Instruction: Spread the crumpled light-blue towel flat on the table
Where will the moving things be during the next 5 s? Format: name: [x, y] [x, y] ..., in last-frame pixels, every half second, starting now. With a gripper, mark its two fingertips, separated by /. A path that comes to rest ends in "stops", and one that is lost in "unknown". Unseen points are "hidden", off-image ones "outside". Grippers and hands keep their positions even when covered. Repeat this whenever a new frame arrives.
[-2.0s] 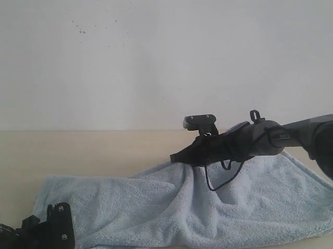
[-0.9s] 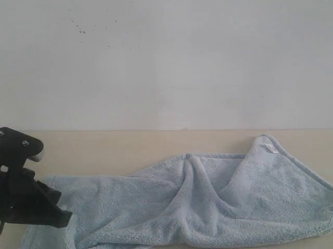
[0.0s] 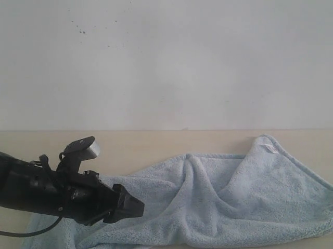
light-blue towel: [197, 202] [197, 202] [200, 203] [204, 203] [208, 203] [211, 202] stops
robot's left gripper: [123, 209]/[144, 210] [125, 206]/[146, 206] [125, 206]/[146, 206] [125, 206]/[146, 206] [127, 197]/[147, 199] [130, 215]/[130, 217] outside outside [158, 247]/outside outside outside
robot's right gripper: outside outside outside outside outside [280, 146]/[280, 146] [306, 156]/[306, 156] [279, 158]/[279, 158] [278, 160]/[278, 160] [277, 162]/[277, 162] [274, 162]/[274, 162]

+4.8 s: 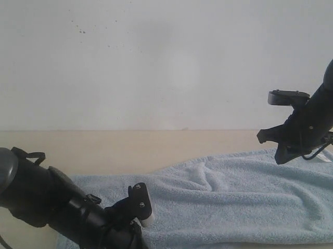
light-blue towel: [211, 203] [211, 206] [211, 206] [212, 206] [213, 206] [217, 206] [222, 206] [217, 206] [214, 206] [212, 206] [211, 206]
robot's left gripper: outside outside [126, 189]/[127, 191] [56, 201]/[79, 193] [76, 196]/[92, 192] [103, 214]/[104, 214] outside [91, 215]/[103, 215] [59, 205]/[77, 198] [36, 205]/[56, 207] [48, 185]/[64, 191]
robot's right gripper: [276, 162]/[277, 162] [274, 162]/[274, 162] [254, 161]/[254, 161] [220, 165]/[220, 165] [220, 162]/[221, 162] [220, 162]/[221, 162] [220, 162]/[221, 162] [221, 162]/[221, 162] [221, 161]/[221, 161] [221, 160]/[221, 160] [221, 157]/[221, 157]

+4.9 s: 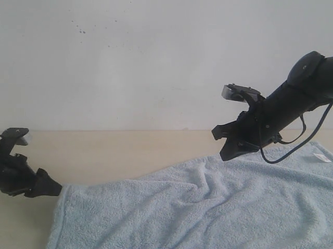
light-blue towel: [211, 206] [211, 206] [211, 206] [211, 206] [211, 206] [211, 206] [211, 206] [229, 207] [236, 208] stops
robot's left gripper: [43, 186]/[61, 191] [65, 183]/[78, 188] [83, 181]/[84, 181] [70, 192]/[71, 192] [54, 188]/[71, 187] [56, 190]/[74, 187] [69, 194]/[77, 191] [105, 232]/[106, 232] outside outside [94, 219]/[111, 231]

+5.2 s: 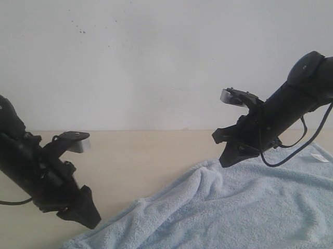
light-blue towel: [236, 209] [236, 209] [236, 209] [236, 209] [236, 209] [236, 209] [236, 209] [236, 209] [236, 209] [235, 208] [224, 206]
robot's left gripper: [79, 214]/[98, 224] [71, 225]/[91, 230] [78, 236]/[97, 242] [94, 239]/[96, 240] [91, 176]/[93, 177] [74, 226]/[96, 229] [71, 240]/[93, 242] [82, 246]/[96, 246] outside outside [73, 180]/[75, 180]
robot's right gripper: [220, 164]/[221, 164] [220, 162]/[221, 162] [220, 162]/[221, 162] [220, 164]/[221, 164] [221, 155]/[221, 155] [221, 158]/[221, 158] stops

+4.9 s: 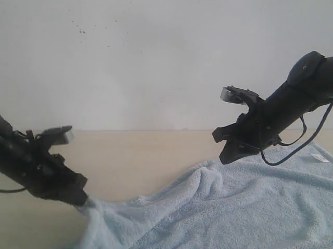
light-blue towel: [229, 207] [202, 202] [197, 202] stops
robot's left gripper: [84, 204]/[85, 204] [42, 145]/[47, 146] [45, 153]/[73, 158] [108, 196]/[109, 197] outside outside outside outside outside outside outside
robot's right gripper: [221, 161]/[221, 161] [226, 148]/[226, 148] [239, 144]/[240, 144] outside [306, 204]/[306, 204] [308, 238]/[308, 238] [324, 237]/[324, 237] outside outside [328, 233]/[328, 233] outside

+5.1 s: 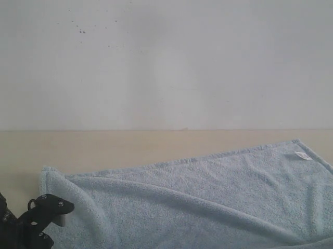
robot's left gripper: outside outside [67, 239]/[69, 240] [76, 219]/[78, 219] [78, 220]/[80, 221] [79, 177]/[81, 177] [94, 176]/[95, 176] [89, 178]/[91, 178] [89, 179]/[90, 179] [76, 138]/[78, 138] outside
robot's right gripper: outside outside outside [314, 241]/[314, 241] outside [309, 155]/[310, 155] [288, 152]/[288, 152] [290, 153]/[290, 153] [307, 151]/[308, 151] [311, 109]/[311, 109] outside

